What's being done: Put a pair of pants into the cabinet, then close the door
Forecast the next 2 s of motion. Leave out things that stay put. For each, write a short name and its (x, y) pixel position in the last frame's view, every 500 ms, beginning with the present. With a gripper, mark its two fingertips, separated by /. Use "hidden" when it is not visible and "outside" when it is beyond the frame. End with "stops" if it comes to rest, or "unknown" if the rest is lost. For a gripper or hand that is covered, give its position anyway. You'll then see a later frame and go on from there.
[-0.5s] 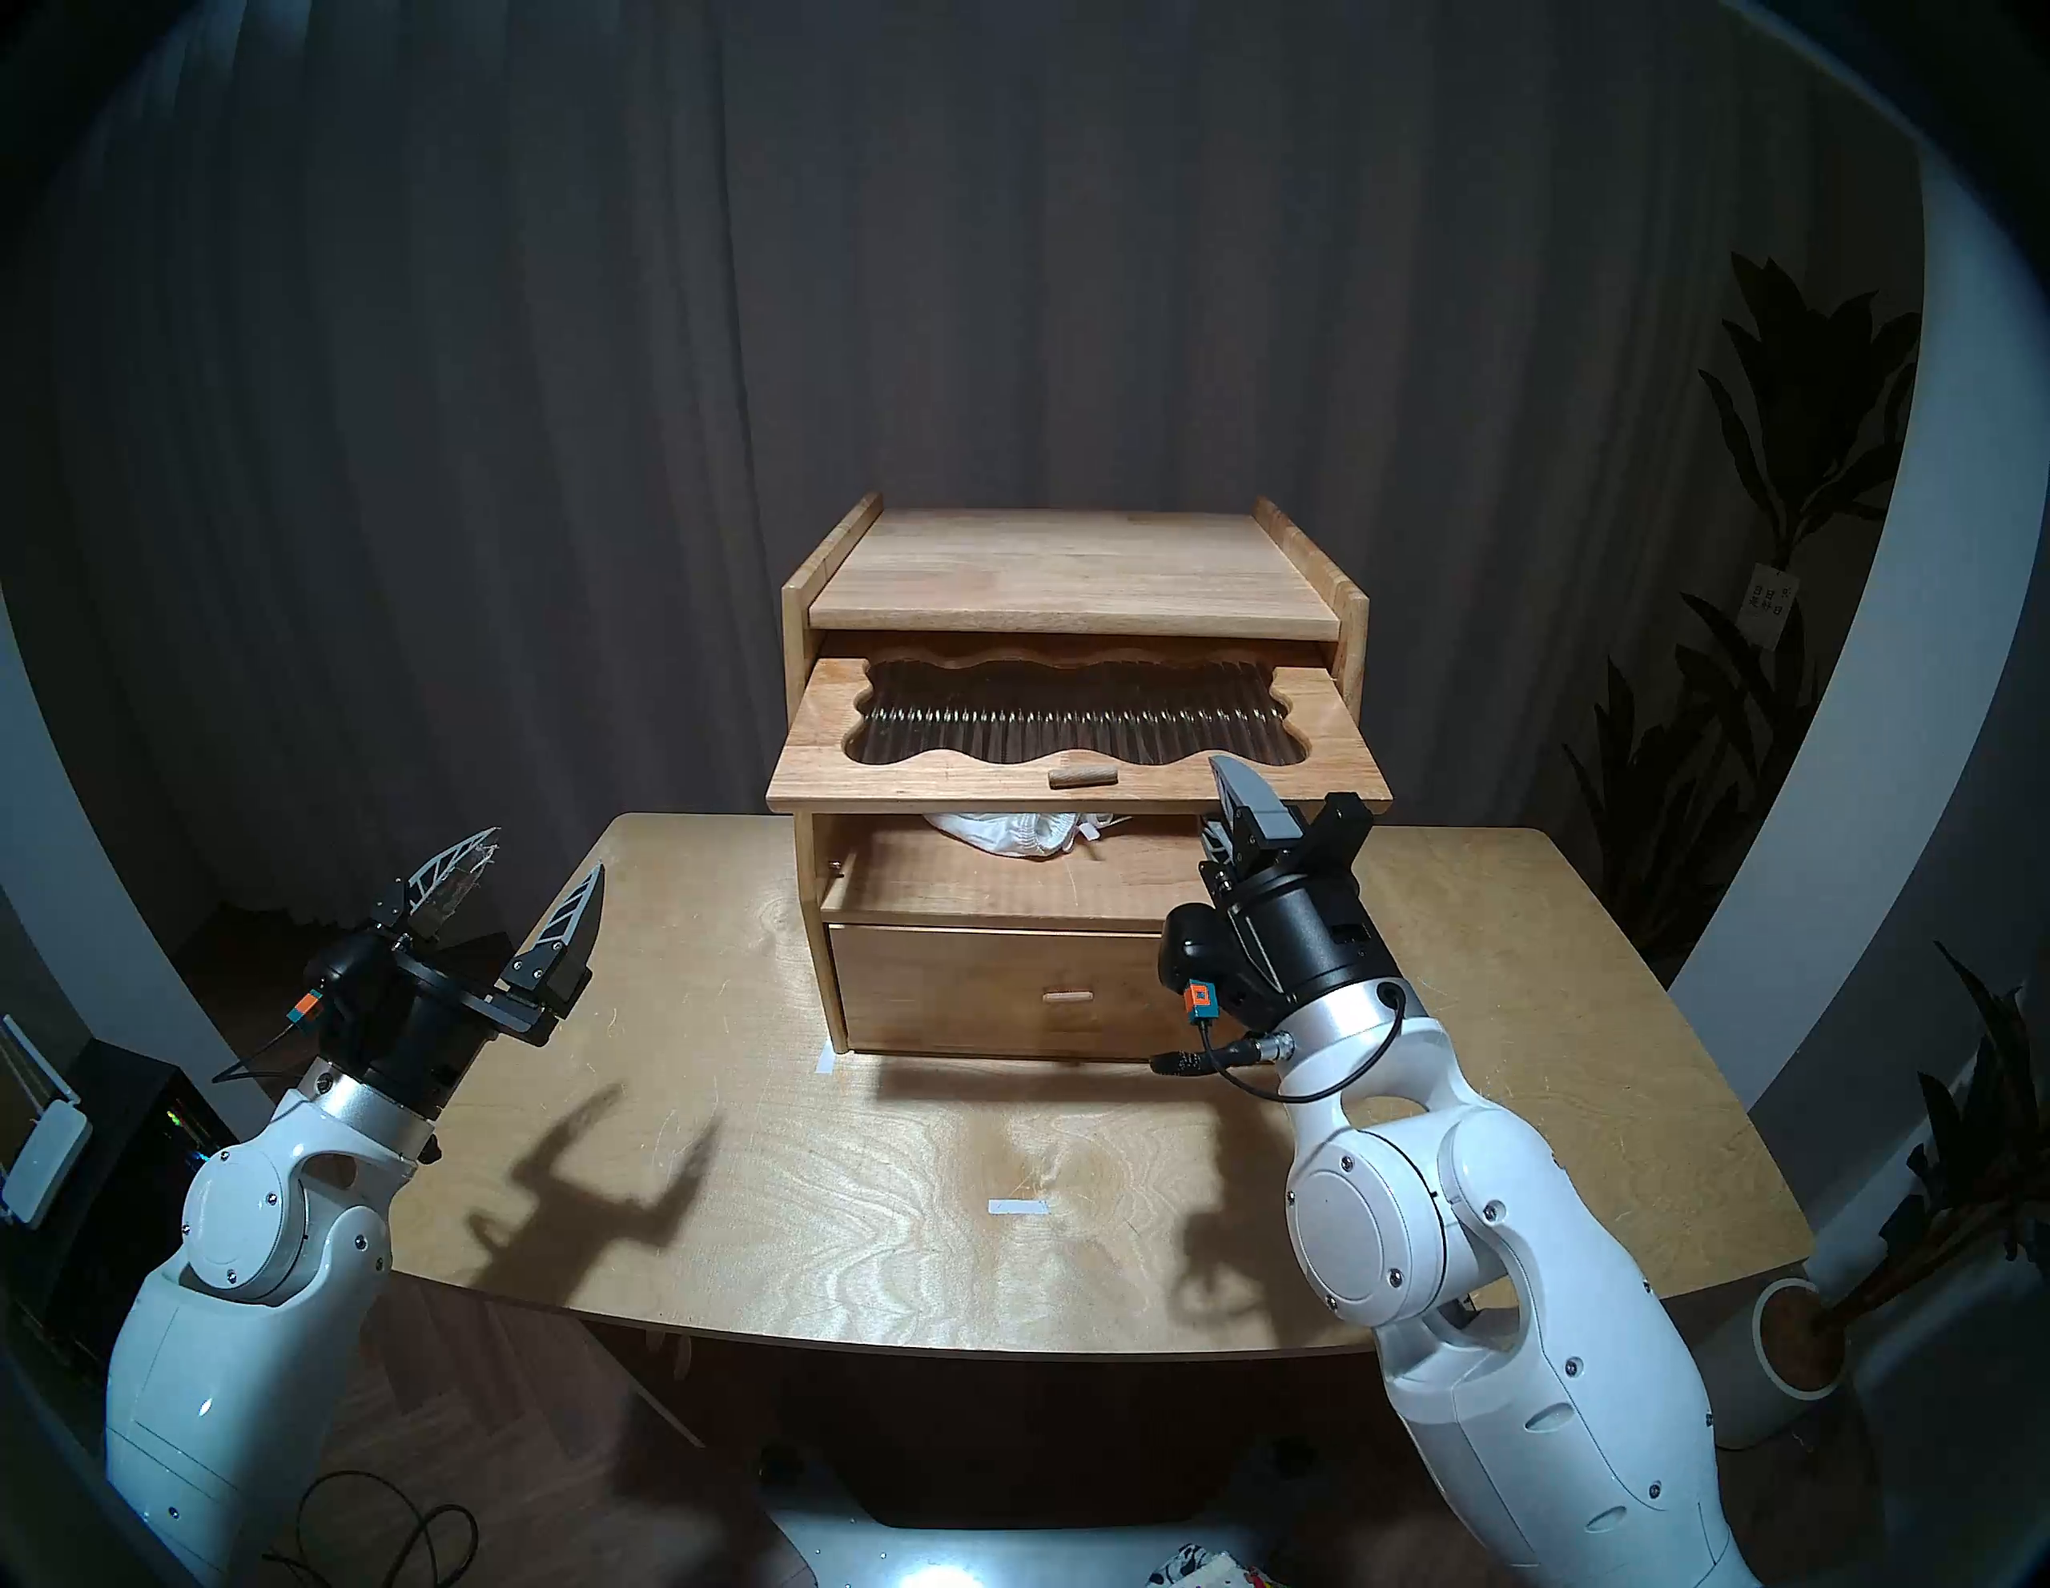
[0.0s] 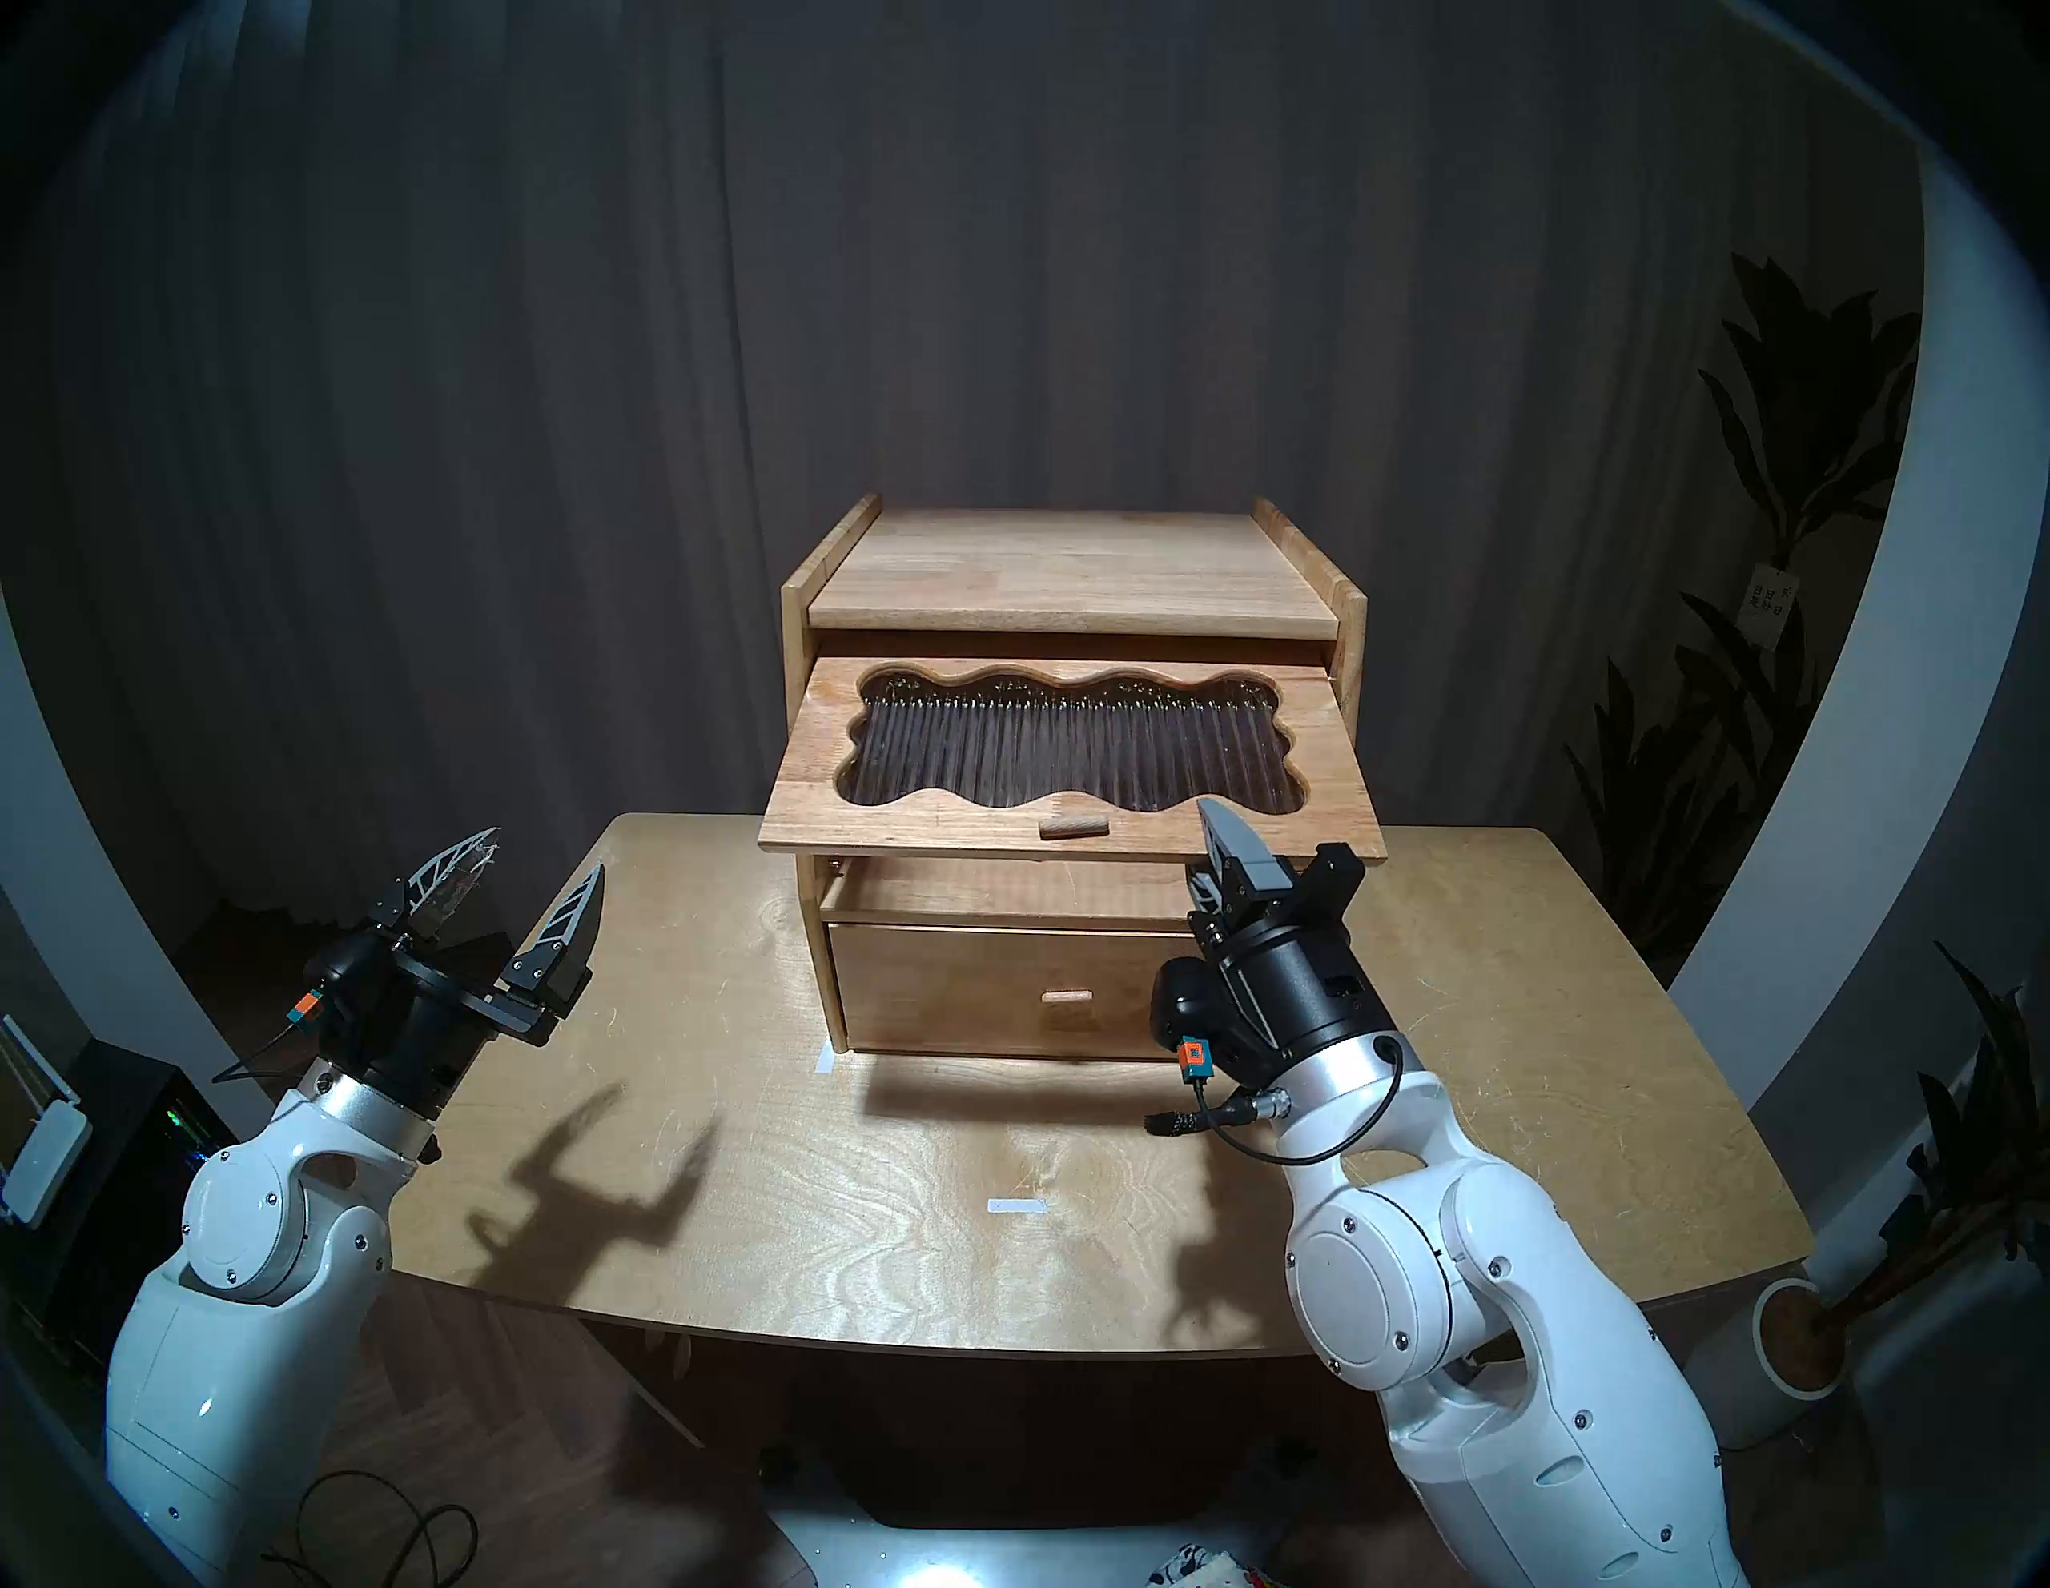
robot's right gripper: (1188, 808)/(1182, 819) (1098, 923)/(1082, 954) (1056, 845)/(968, 952) (1360, 580)/(1212, 638) (1611, 635)/(1473, 629)

